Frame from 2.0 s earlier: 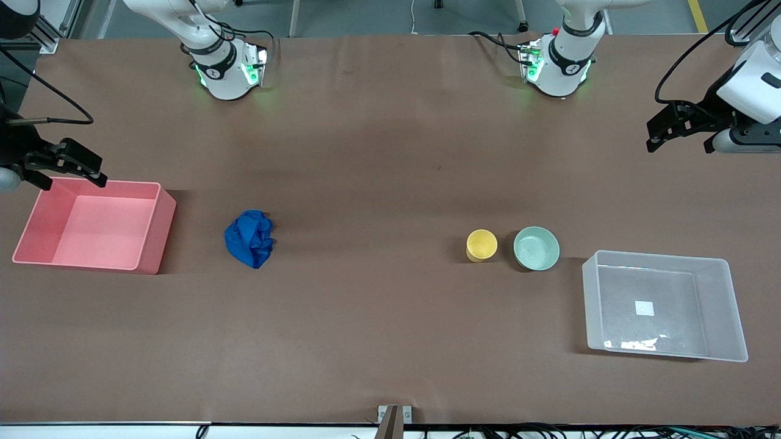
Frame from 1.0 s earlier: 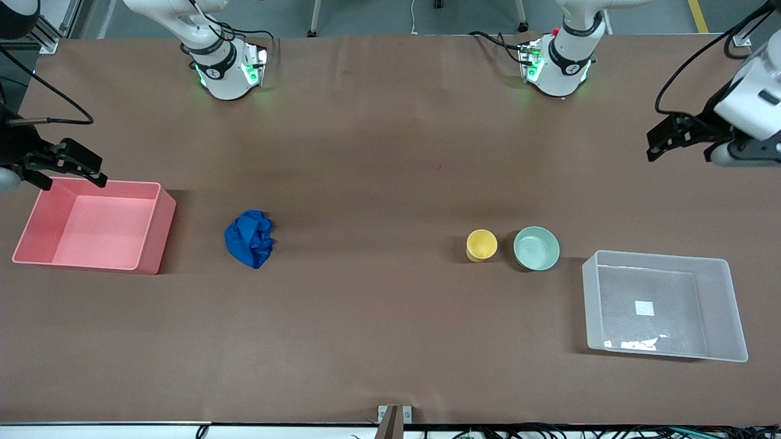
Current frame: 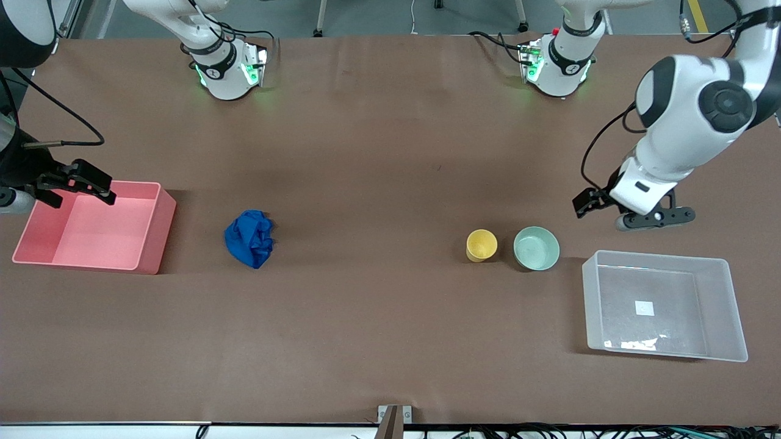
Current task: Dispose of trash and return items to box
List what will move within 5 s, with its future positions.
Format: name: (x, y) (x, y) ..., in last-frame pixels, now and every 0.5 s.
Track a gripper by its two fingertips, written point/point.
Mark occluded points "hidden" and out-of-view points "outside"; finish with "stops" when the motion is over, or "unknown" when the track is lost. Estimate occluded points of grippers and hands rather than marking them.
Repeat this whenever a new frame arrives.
crumpled blue cloth: (249, 238) (249, 238) (249, 238) (249, 238) (249, 238) (250, 238) (253, 238) (253, 237) (223, 237) (170, 234) (107, 223)
pale green bowl: (536, 248) (536, 248) (536, 248) (536, 248) (543, 255) (581, 271) (643, 288) (635, 296) (625, 299) stops
robot's left gripper: (580, 214)/(619, 210) (558, 234)/(589, 230) (549, 242)/(572, 239) (545, 244)/(562, 241) (553, 250)/(554, 250) (603, 270)/(604, 269) (672, 290)/(673, 290) (656, 300)/(657, 300) (646, 303)/(650, 303) (649, 308)/(678, 310) (591, 282)/(628, 278)
robot's right gripper: (63, 203)/(112, 200) (74, 213)/(121, 210) (119, 230)/(161, 227) (161, 240)/(197, 238) (203, 237)/(236, 235) (227, 232)/(256, 230) (243, 229)/(256, 227) (246, 227)/(251, 227) (216, 227)/(221, 227) (165, 224)/(171, 224) (98, 211)/(103, 211)

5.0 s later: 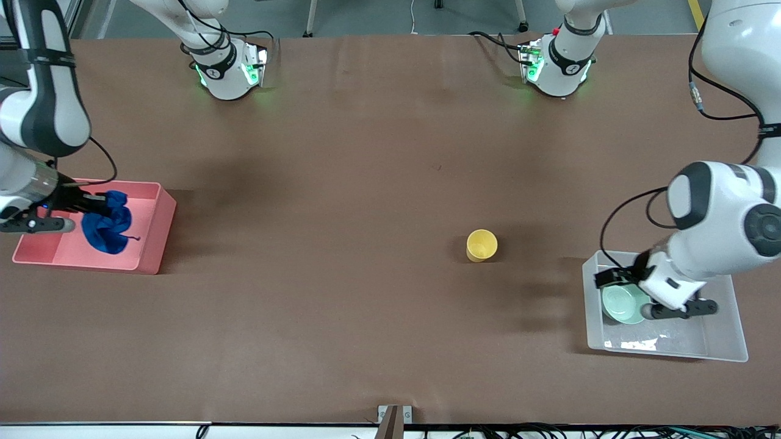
crumpled blue cloth: (107, 223) (98, 224) (99, 224) (121, 225) stops
yellow cup: (481, 245) (481, 245) (481, 245) (481, 245) (481, 245) (529, 259) (585, 274) (638, 281) (643, 294) (637, 297) (635, 298)
robot's left gripper: (598, 285)/(634, 281) (536, 264)/(571, 256) (498, 244)/(530, 234) (485, 240)/(510, 230) (484, 240)/(493, 236) (507, 251)/(508, 250) (596, 272)/(597, 272) (674, 278)/(675, 278) (659, 297)/(660, 297) (645, 296)/(648, 296) (649, 300)/(677, 302)
robot's right gripper: (102, 213)/(107, 212) (84, 212)/(90, 212) (95, 214)/(99, 214) (90, 215)/(111, 215) (63, 226)/(100, 225) (19, 211)/(68, 210) (25, 177)/(80, 176) (30, 162)/(85, 158) (34, 141)/(90, 137) (44, 145)/(97, 142) (58, 143)/(111, 140)

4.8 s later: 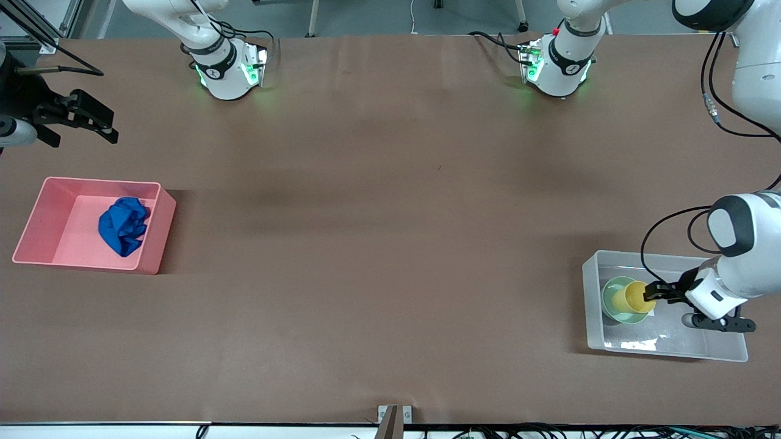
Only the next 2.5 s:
robot's left gripper: (646, 298)/(665, 300) (664, 283)/(704, 286) (672, 236)/(721, 237) (678, 194)/(736, 195) (659, 165)/(712, 167) (648, 146)/(701, 148)
robot's right gripper: (61, 142)/(114, 139) (40, 165)/(93, 165) (46, 180)/(98, 181) stops

